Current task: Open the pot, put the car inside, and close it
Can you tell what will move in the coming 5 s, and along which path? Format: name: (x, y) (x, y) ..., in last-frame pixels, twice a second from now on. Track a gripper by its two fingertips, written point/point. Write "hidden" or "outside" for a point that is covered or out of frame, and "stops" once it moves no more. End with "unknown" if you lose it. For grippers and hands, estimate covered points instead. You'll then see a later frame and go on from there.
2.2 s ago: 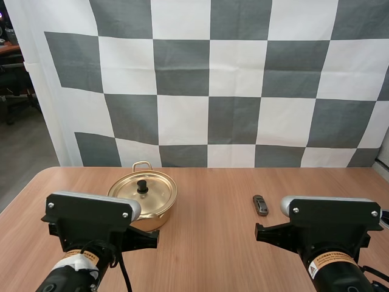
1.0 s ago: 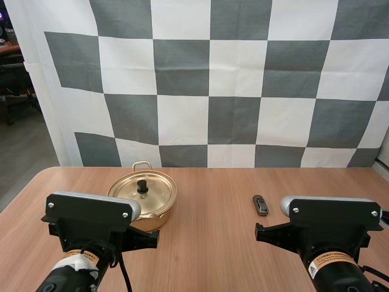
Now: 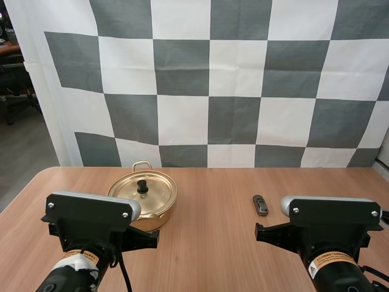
robot's left gripper: (123, 206)/(123, 206) (123, 206)/(123, 206) (122, 202)/(122, 202) (83, 103)/(83, 103) (76, 49)/(76, 49) (102, 40)/(102, 40) (112, 89)/(112, 89) (116, 130)/(116, 130) (106, 159)/(135, 172) (128, 166)/(155, 174) (131, 175)/(157, 182)
robot's right gripper: (295, 209)/(295, 209) (295, 209)/(295, 209) (295, 205)/(295, 205) (302, 105)/(302, 105) (322, 51)/(323, 51) (324, 34)/(324, 34) (276, 71)/(276, 71) (276, 73)/(276, 73) (269, 72)/(269, 72) stops

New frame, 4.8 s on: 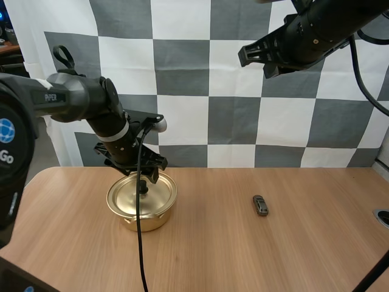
gold pot lid with black knob: (142, 193) (142, 193) (142, 193) (142, 193) (142, 193) (141, 194) (139, 183) (137, 124) (122, 72) (115, 59) (115, 59)
robot's left gripper: (131, 172)/(156, 180) (132, 181)/(157, 188) (131, 182)/(155, 190) (132, 182)/(156, 190) (133, 186)/(157, 193) (137, 190)/(148, 194) (139, 177)/(149, 179) (134, 109)/(145, 112) (114, 56)/(129, 61) (106, 44)/(123, 50) (106, 44)/(123, 50)
robot's right gripper: (269, 72)/(269, 72) (269, 71)/(269, 71) (267, 71)/(267, 71) (267, 71)/(267, 71) (267, 71)/(267, 71) (266, 71)/(266, 71) (265, 70)/(265, 70) (267, 71)/(268, 71) (269, 130)/(269, 130) (262, 193)/(265, 192) (255, 196)/(280, 186)

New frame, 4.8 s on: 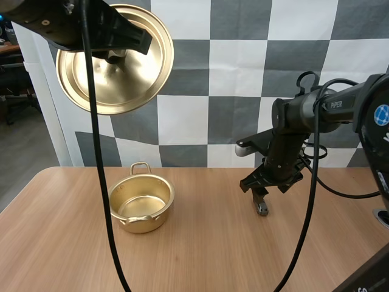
gold pot lid with black knob: (115, 59) (115, 60) (115, 59) (115, 59) (115, 60) (102, 48) (78, 31) (49, 27) (63, 26) stops
dark grey toy car: (261, 206) (261, 206) (261, 206) (261, 206) (260, 206) (253, 165) (231, 112) (174, 134) (150, 162) (142, 185) (132, 194)
robot's left gripper: (106, 44)/(123, 50) (106, 44)/(123, 50) (106, 44)/(123, 50) (106, 44)/(123, 50) (106, 44)/(123, 50) (102, 38)/(120, 44) outside/(81, 10) outside outside outside outside
robot's right gripper: (257, 202)/(282, 192) (254, 193)/(278, 183) (247, 208)/(271, 199) (246, 216)/(268, 208) (254, 214)/(264, 210) (256, 171)/(266, 166) (227, 112)/(238, 107) (161, 139)/(171, 135) (140, 165)/(149, 160) (138, 189)/(147, 185) (125, 196)/(133, 191)

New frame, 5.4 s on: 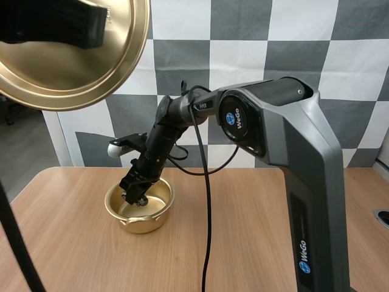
gold pot lid with black knob: (60, 26) (60, 26) (60, 26) (59, 26) (58, 26) (57, 28) (73, 59) (109, 118) (131, 158) (134, 178) (136, 189)
dark grey toy car: (135, 198) (137, 201) (138, 202) (135, 207) (129, 216) stops
robot's left gripper: outside outside outside outside outside outside (55, 26)/(79, 36) (113, 117)/(127, 122) (128, 141)/(139, 144) (133, 165)/(143, 168) (135, 178)/(144, 180)
robot's right gripper: (129, 202)/(137, 196) (132, 203)/(139, 197) (132, 206)/(140, 201) (130, 206)/(141, 198) (121, 205)/(139, 194) (128, 186)/(144, 173) (169, 111)/(191, 101) (217, 44)/(251, 29) (265, 3)/outside stops

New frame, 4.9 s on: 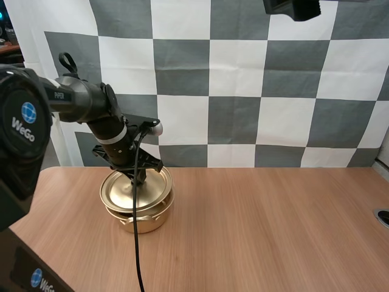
gold pot lid with black knob: (136, 188) (137, 192) (137, 192) (140, 193) stops
robot's left gripper: (135, 176)/(144, 179) (135, 181)/(145, 183) (136, 181)/(145, 184) (138, 182)/(148, 184) (135, 184)/(151, 188) (134, 180)/(150, 185) (129, 183)/(150, 195) (136, 172)/(146, 177) (143, 137)/(144, 137) outside outside
robot's right gripper: (266, 3)/outside (266, 3)/outside (266, 3)/outside (266, 3)/outside (266, 3)/outside (263, 2)/outside (263, 2)/outside (262, 2)/outside (269, 6)/outside (301, 78)/(301, 78) (270, 142)/(270, 142)

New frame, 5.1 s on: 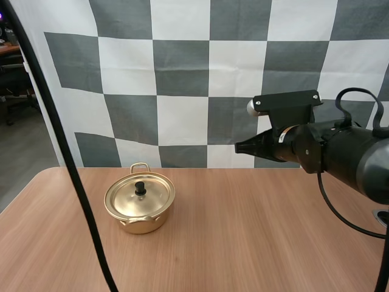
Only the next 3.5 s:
robot's left gripper: outside outside (90, 138)/(90, 138) (111, 208)/(112, 208) stops
robot's right gripper: (268, 142)/(269, 142) (268, 156)/(268, 156) (268, 179)/(268, 179) (273, 188)/(273, 188) (281, 196)/(281, 196) (280, 208)/(280, 208) stops

